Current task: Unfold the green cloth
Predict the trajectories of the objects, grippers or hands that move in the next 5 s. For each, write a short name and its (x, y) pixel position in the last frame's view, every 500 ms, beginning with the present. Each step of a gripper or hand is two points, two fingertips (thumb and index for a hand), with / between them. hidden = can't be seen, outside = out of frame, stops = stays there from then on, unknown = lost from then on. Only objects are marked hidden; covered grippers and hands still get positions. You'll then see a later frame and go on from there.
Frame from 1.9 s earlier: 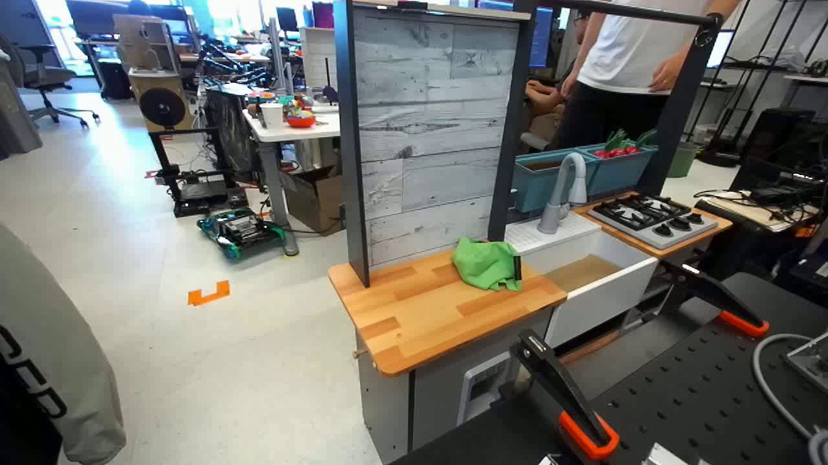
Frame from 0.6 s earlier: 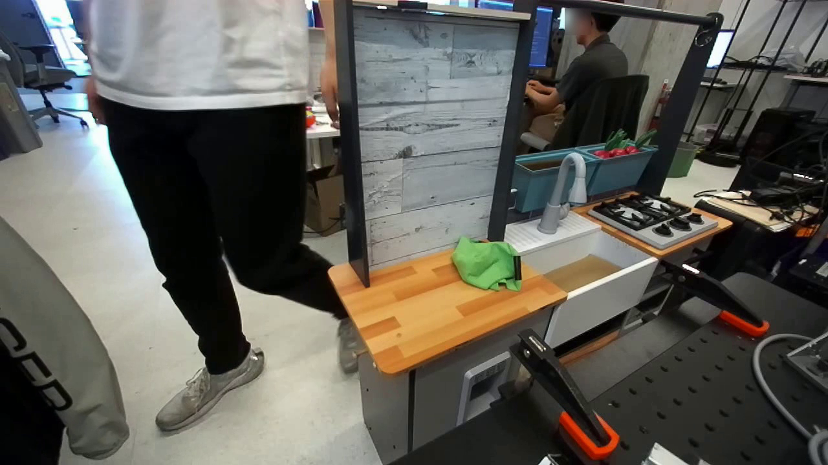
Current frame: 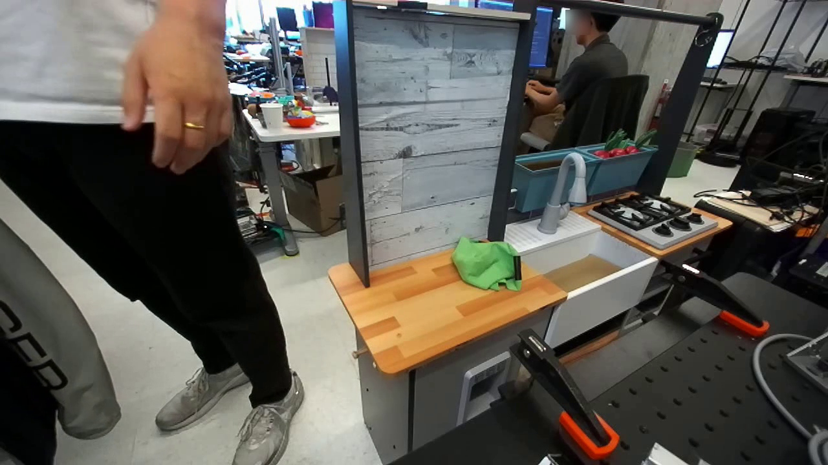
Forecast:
bystander's hand with ring: (131, 127)/(160, 164) (80, 111)/(110, 164) (167, 114)/(215, 151) (200, 106)/(223, 119) (205, 103)/(221, 106) (211, 101)/(224, 104) (213, 106)/(227, 115) (213, 114)/(227, 122) (213, 103)/(224, 117) (211, 100)/(219, 111) (210, 97)/(216, 105)
gripper: outside outside outside outside outside outside outside (666, 90)/(627, 77) (617, 150)/(577, 141) (574, 202)/(535, 197) (557, 238)/(519, 238)

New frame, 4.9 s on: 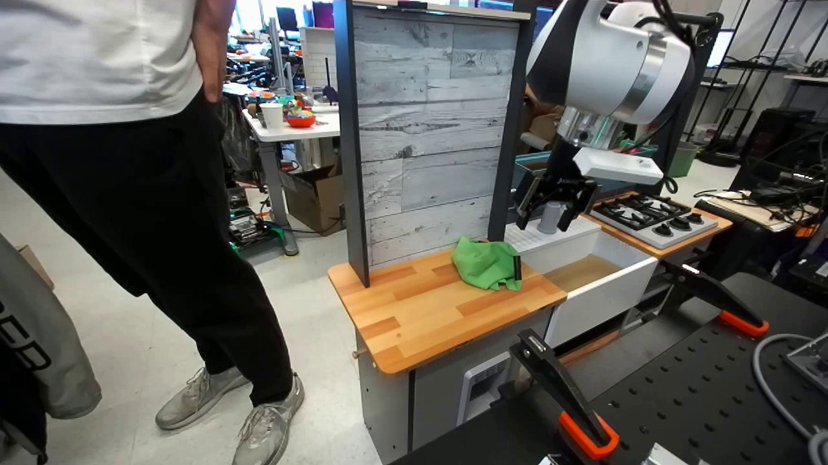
green cloth: (486, 264) (486, 264) (486, 264) (488, 264) (489, 263) (486, 260) (479, 255) (472, 257) (467, 269) (464, 282) (463, 284)
bystander's hand with ring: (210, 98)/(216, 106) (211, 95)/(217, 104) (211, 94)/(217, 104) (211, 97)/(218, 107) (213, 98)/(220, 108) (213, 99)/(219, 109) (209, 101)/(216, 111) (208, 106)/(216, 117) (217, 112)/(223, 124) stops
gripper: (560, 229)/(522, 228) (550, 253)/(513, 256) (542, 259)/(508, 263) (526, 262)/(513, 263) (518, 260)/(517, 260) (510, 249)/(509, 250) (495, 232)/(493, 232) (472, 238)/(470, 238) (463, 263)/(462, 264) (457, 291)/(456, 292) (458, 307)/(452, 313)

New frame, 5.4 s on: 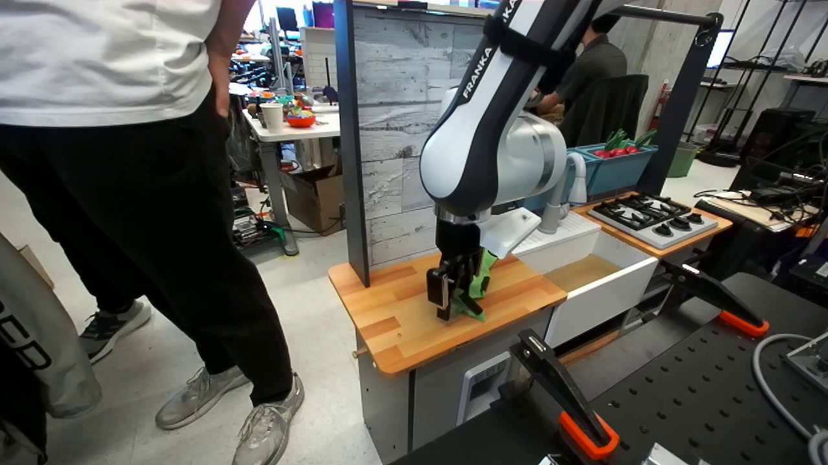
bystander's hand with ring: (219, 112)/(225, 123) (219, 112)/(225, 122) (217, 107)/(224, 119) outside outside outside outside outside (72, 3)/(223, 36) (77, 9)/(229, 51) (77, 15)/(230, 65)
gripper: (462, 300)/(445, 317) (466, 288)/(442, 312) (483, 277)/(459, 299) (509, 242)/(476, 248) (533, 234)/(497, 235) (544, 259)/(507, 261) (529, 273)/(491, 275) (515, 280)/(481, 283) (500, 279)/(488, 280) (495, 276)/(493, 276) (482, 259)/(481, 259)

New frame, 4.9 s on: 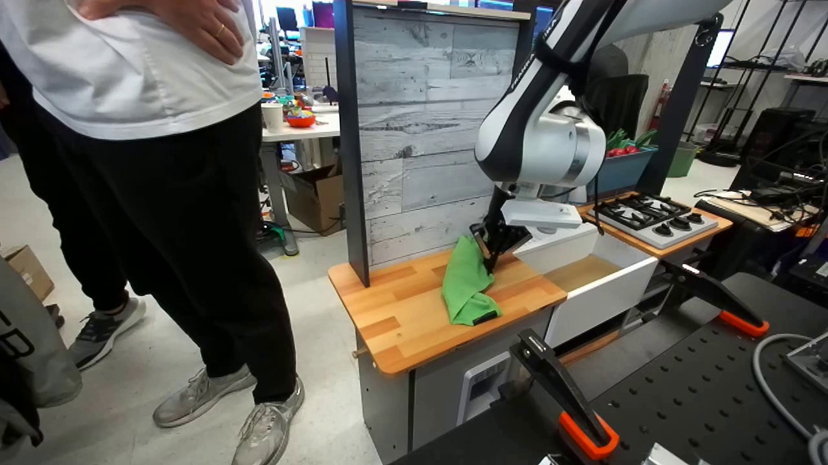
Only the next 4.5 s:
green cloth: (468, 283) (461, 280) (457, 279) (450, 282) stops
bystander's hand with ring: (80, 13)/(233, 62) (69, 18)/(224, 73) (63, 19)/(221, 75) (57, 19)/(218, 76) (51, 19)/(214, 77) (43, 18)/(207, 81) (35, 15)/(199, 84) (37, 15)/(200, 85) (44, 15)/(203, 87) (44, 15)/(204, 87)
gripper: (489, 267)/(488, 267) (462, 239)/(460, 239) (436, 232)/(435, 232) (430, 243)/(429, 243) (422, 255)/(420, 255) (411, 260)/(410, 260) (413, 272)/(408, 272) (425, 269)/(400, 268) (432, 265)/(396, 262) (442, 258)/(406, 256)

